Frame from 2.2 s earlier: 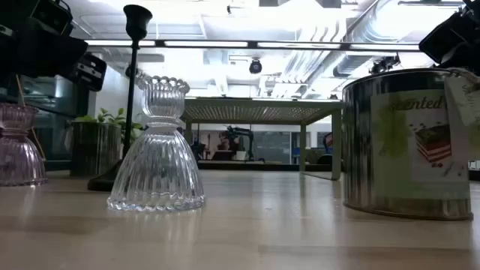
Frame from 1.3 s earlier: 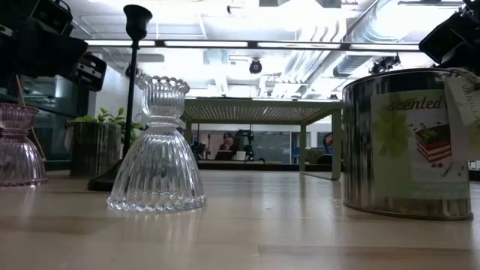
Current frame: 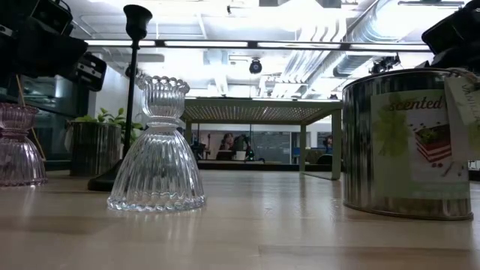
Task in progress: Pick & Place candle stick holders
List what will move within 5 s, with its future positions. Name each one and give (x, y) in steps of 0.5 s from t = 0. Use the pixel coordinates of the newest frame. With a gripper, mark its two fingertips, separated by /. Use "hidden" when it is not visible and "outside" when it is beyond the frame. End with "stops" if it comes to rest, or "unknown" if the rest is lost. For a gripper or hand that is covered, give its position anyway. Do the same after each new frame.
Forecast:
robot's right gripper: (393, 88)/(393, 88) (391, 78)/(391, 78) (369, 73)/(369, 73) (369, 38)/(369, 38) (390, 63)/(395, 65) (380, 99)/(401, 102) (390, 123)/(413, 123) (393, 140)/(416, 139) (395, 146)/(419, 145) (401, 146)/(414, 146) (407, 147)/(414, 147)

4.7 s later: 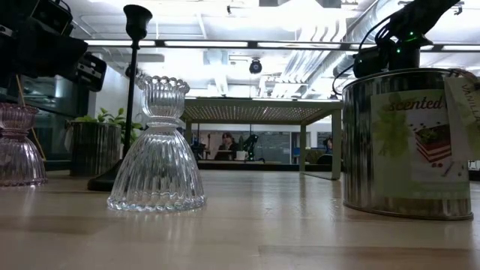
tin candle with orange label: hidden hidden hidden hidden hidden hidden hidden hidden hidden (349, 92) (313, 90)
robot's right gripper: (406, 146)/(415, 145) (408, 149)/(414, 148) (408, 149)/(412, 148) (409, 149)/(411, 148) (410, 149)/(411, 148) (410, 145)/(410, 145) (409, 145)/(409, 145) (409, 144)/(409, 144) (397, 119)/(397, 119) (360, 83)/(360, 83) (311, 76)/(311, 76)

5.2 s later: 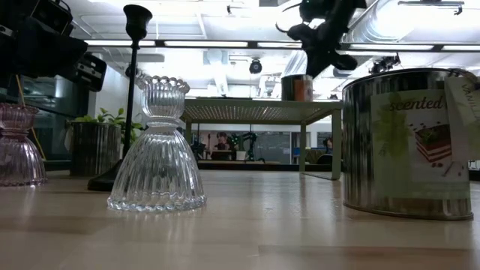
robot's right gripper: (306, 81)/(306, 81) (304, 84)/(304, 84) (303, 84)/(303, 84) (304, 84)/(304, 84) (300, 82)/(305, 85) (301, 55)/(313, 64) (348, 39)/(360, 45) (361, 39)/(372, 50) (335, 41)/(343, 57) (396, 49)/(374, 71) (406, 47)/(403, 77)

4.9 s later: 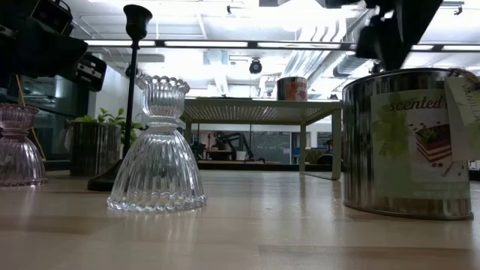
tin candle with green label and tag: (407, 144) (407, 144) (408, 144) (409, 143) (413, 144) (403, 144) (392, 145) (389, 145) (386, 145) (380, 145) (367, 146)
robot's right gripper: (407, 48)/(393, 77) (423, 65)/(448, 85) (422, 104)/(450, 117) (422, 110)/(441, 119) (430, 110)/(435, 117) (408, 110)/(390, 120) (383, 87)/(357, 99) (370, 92)/(336, 102) (359, 110)/(325, 116) (359, 135)/(335, 138) (349, 141)/(338, 142)

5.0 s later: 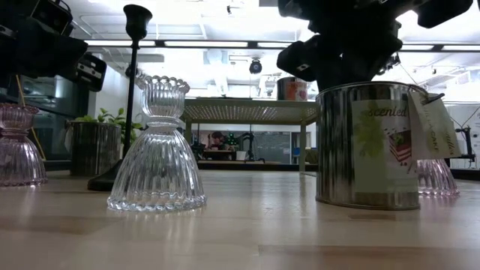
tin candle with green label and tag: (367, 146) (367, 146) (359, 134) (347, 116) (335, 97) (304, 78) (268, 58) (253, 75) (245, 83) (250, 88) (257, 90)
robot's right gripper: (349, 141)/(338, 142) (343, 141)/(341, 142) (343, 140)/(342, 140) (340, 113)/(339, 113) (321, 82)/(321, 82) (289, 45)/(289, 45) (271, 42)/(271, 42) (253, 64)/(253, 64) (244, 75)/(244, 75) (249, 82)/(249, 82) (255, 85)/(255, 85)

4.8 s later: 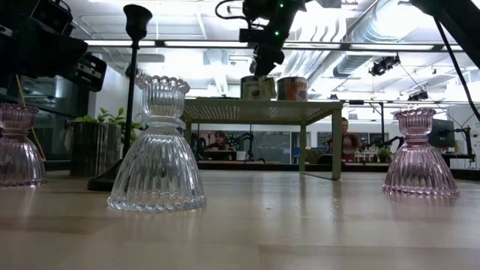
robot's left gripper: (82, 45)/(82, 45) (82, 45)/(82, 45) (82, 45)/(82, 45) (82, 45)/(82, 45) (82, 45)/(82, 45) (82, 45)/(82, 45) (82, 45)/(82, 45) (82, 45)/(82, 45) (82, 45)/(82, 45) (87, 47)/(87, 47) (110, 59)/(110, 59)
robot's right gripper: (254, 85)/(254, 85) (256, 86)/(256, 86) (257, 86)/(257, 86) (257, 86)/(257, 86) (256, 78)/(256, 76) (280, 40)/(281, 42) (303, 0)/(301, 9) (318, 15)/(316, 24) (331, 49)/(329, 58) (342, 53)/(339, 65) (350, 58)/(345, 71)

